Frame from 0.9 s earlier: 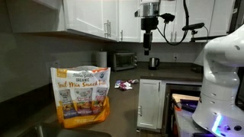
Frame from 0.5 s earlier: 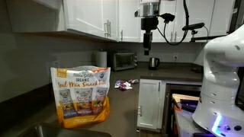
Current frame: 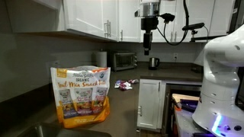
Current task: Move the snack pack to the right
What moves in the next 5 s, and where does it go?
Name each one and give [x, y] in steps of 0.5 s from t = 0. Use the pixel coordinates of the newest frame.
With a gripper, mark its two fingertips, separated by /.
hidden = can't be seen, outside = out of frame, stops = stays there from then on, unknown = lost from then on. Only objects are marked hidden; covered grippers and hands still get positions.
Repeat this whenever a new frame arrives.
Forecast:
gripper: [149, 50]/[147, 55] [140, 54]/[138, 59] [128, 62]/[125, 66] [112, 71]/[112, 74] [104, 76]/[105, 80] [105, 78]/[106, 80] [108, 76]/[108, 77] [108, 75]/[109, 77] [105, 74]/[106, 77] [103, 76]/[104, 78] [105, 78]/[105, 78]

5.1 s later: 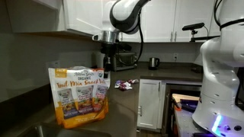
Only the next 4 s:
white and orange trail mix bag: [80, 96] [86, 94] [93, 91] [99, 89] [100, 89] [103, 88] [109, 87] [114, 85] [115, 85]
gripper: [105, 78]/[106, 78] [110, 74]/[110, 75] [115, 71]/[115, 71] [120, 69]/[120, 70] [121, 70]/[121, 70] [124, 70]/[124, 70] [133, 69]/[133, 69] [135, 68]/[135, 69] [137, 65]/[135, 68]

